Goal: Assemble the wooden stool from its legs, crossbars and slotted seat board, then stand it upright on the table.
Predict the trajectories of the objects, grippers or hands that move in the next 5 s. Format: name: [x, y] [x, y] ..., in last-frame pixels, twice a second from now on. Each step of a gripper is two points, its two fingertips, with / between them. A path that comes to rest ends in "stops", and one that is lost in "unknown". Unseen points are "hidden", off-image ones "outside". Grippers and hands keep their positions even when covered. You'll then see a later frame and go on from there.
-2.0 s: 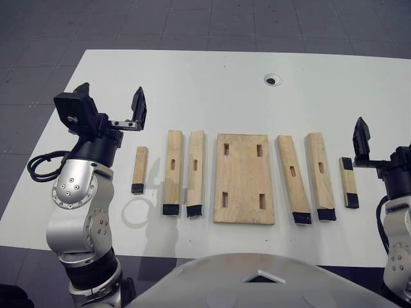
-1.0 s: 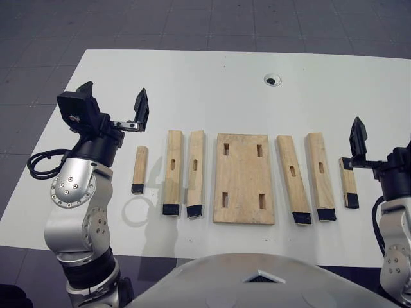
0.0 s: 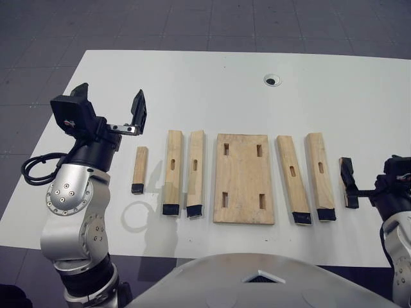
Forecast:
slotted wooden leg with black-taped end: [320, 176] [320, 176] [319, 176] [317, 176] [316, 176] [315, 176] [314, 176] [313, 176] [309, 174] stops
left gripper: [86, 83]/[141, 90] [83, 75]/[140, 81] [84, 73]/[140, 77] [85, 72]/[141, 76] [83, 71]/[139, 75] [80, 70]/[137, 74] [79, 70]/[136, 74] [79, 71]/[136, 75] [77, 71]/[134, 75] stops
right gripper: [342, 160]/[395, 156] [335, 182]/[385, 177] [329, 189]/[378, 184] [325, 190]/[373, 185] [323, 190]/[368, 188] [321, 192]/[362, 192] [320, 192]/[365, 190] [319, 190]/[367, 187] [317, 181]/[360, 183] [316, 181]/[357, 183] [317, 182]/[353, 185]

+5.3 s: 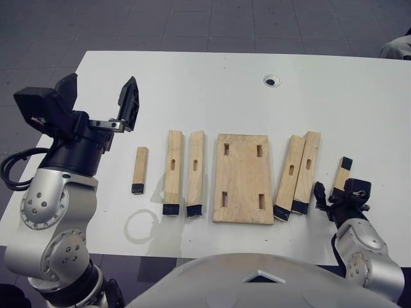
short wooden crossbar with two black-taped ends: [341, 180] [330, 177] [337, 159] [304, 148] [271, 138] [238, 127] [237, 129] [236, 132] [234, 134] [218, 130] [182, 129]
left gripper: [75, 74]/[133, 77] [76, 75]/[133, 78] [78, 84]/[133, 86] [128, 95]/[176, 99] [178, 107]/[219, 113] [228, 118]/[263, 126] [229, 117]/[256, 123] [230, 116]/[250, 119] [230, 117]/[246, 119] [214, 114]/[229, 115] [175, 115]/[188, 114]
right gripper: [318, 182]/[350, 186] [324, 185]/[339, 187] [331, 169]/[346, 172] [301, 164]/[317, 163] [272, 160]/[287, 153] [242, 155]/[258, 144] [240, 155]/[255, 145] [238, 155]/[253, 146] [235, 157]/[250, 148] [245, 155]/[270, 142] [296, 133]/[341, 124]

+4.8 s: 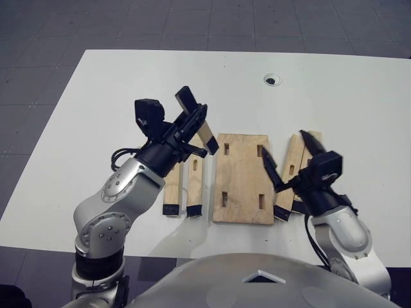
short wooden crossbar with two black-taped ends: [197, 120] [159, 142] [165, 150] [164, 150] [161, 149] [158, 148] [156, 147] [156, 146] [157, 145] [161, 145] [165, 147]
left gripper: [192, 106]/[206, 105] [150, 129]/[162, 128] [157, 138]/[167, 137] [156, 138]/[166, 137] [153, 136]/[162, 135] [149, 135]/[159, 134] [147, 134]/[157, 132] [147, 133]/[157, 132] [148, 133]/[159, 132] [153, 133]/[163, 131] [158, 135]/[168, 134]
right gripper: [263, 146]/[301, 130] [345, 113]/[401, 114] [340, 116]/[394, 117] [336, 117]/[389, 119] [333, 119]/[386, 121] [330, 121]/[382, 123] [328, 123]/[379, 125] [326, 125]/[377, 127] stops

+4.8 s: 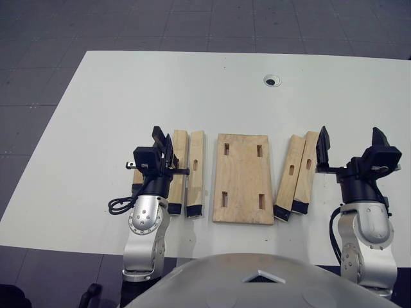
left gripper: [158, 135]/[168, 133] [158, 136]/[168, 135] [158, 137]/[168, 137] [158, 137]/[168, 136] [160, 136]/[170, 135] [161, 137]/[172, 136] [161, 137]/[172, 136] [161, 136]/[171, 135] [160, 136]/[170, 135] [162, 146]/[175, 143] [157, 140]/[179, 139]
right gripper: [324, 126]/[374, 127] [323, 126]/[374, 127] [321, 126]/[372, 128] [321, 126]/[371, 128] [319, 127]/[368, 129] [318, 128]/[367, 129] [319, 127]/[369, 128] [319, 125]/[370, 126] [320, 123]/[371, 123] [317, 123]/[369, 123] [315, 124]/[366, 124]

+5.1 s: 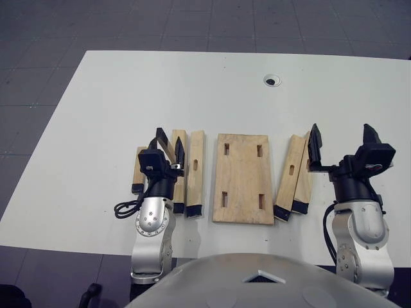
short wooden crossbar with two black-taped ends: [168, 148] [167, 151] [167, 151] [167, 151] [167, 151] [168, 151] [169, 151] [172, 138] [185, 109] [199, 80] [213, 72]
slotted wooden leg with black-taped end: [178, 171] [178, 171] [178, 171] [178, 171] [178, 171] [178, 171] [177, 171] [191, 159] [228, 128] [265, 97] [295, 89]
left gripper: [156, 137]/[179, 137] [139, 90]/[168, 88] [148, 92]/[177, 91] [157, 94]/[186, 94] [114, 56]/[151, 49] [138, 147]/[169, 147] [159, 188]/[184, 190] [168, 182]/[191, 185] [191, 166]/[214, 176] [215, 151]/[236, 166] [232, 150]/[251, 172]
right gripper: [315, 124]/[365, 124] [311, 125]/[360, 126] [310, 125]/[359, 125] [310, 124]/[359, 124] [310, 128]/[358, 129] [311, 127]/[360, 128] [312, 127]/[361, 127] [304, 131]/[349, 126] [283, 140]/[318, 121] [262, 149]/[287, 116] [247, 165]/[260, 125]

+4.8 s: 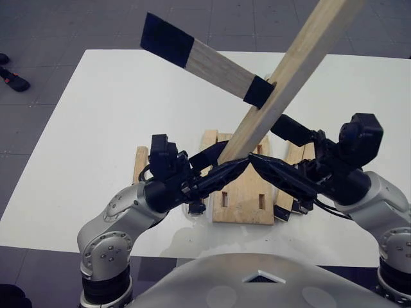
short wooden crossbar with two black-taped ends: [207, 62] [222, 86] [229, 97] [228, 89] [251, 75] [254, 95] [243, 116] [242, 129] [243, 137] [242, 140] [242, 143]
slotted wooden leg with black-taped end: [288, 78] [305, 104] [314, 115] [316, 103] [323, 82] [310, 85] [289, 103] [286, 118] [287, 127] [286, 130] [285, 132]
wooden seat board with four slots: [243, 179] [243, 179] [243, 179] [243, 179] [243, 179] [243, 179] [243, 179] [242, 185] [242, 191] [242, 197] [243, 202]
left gripper: [229, 142]/[250, 160] [238, 161]/[253, 189] [243, 170]/[259, 200] [244, 172]/[263, 201] [239, 162]/[253, 197] [243, 170]/[257, 209] [248, 177]/[262, 219] stops
right gripper: [249, 155]/[268, 114] [245, 182]/[248, 143] [244, 187]/[241, 157] [246, 171]/[243, 150] [262, 140]/[263, 125] [268, 132]/[270, 115] [261, 139]/[265, 121] [258, 150]/[261, 133] [258, 158]/[259, 142] [258, 163]/[257, 146] [258, 168]/[255, 151]

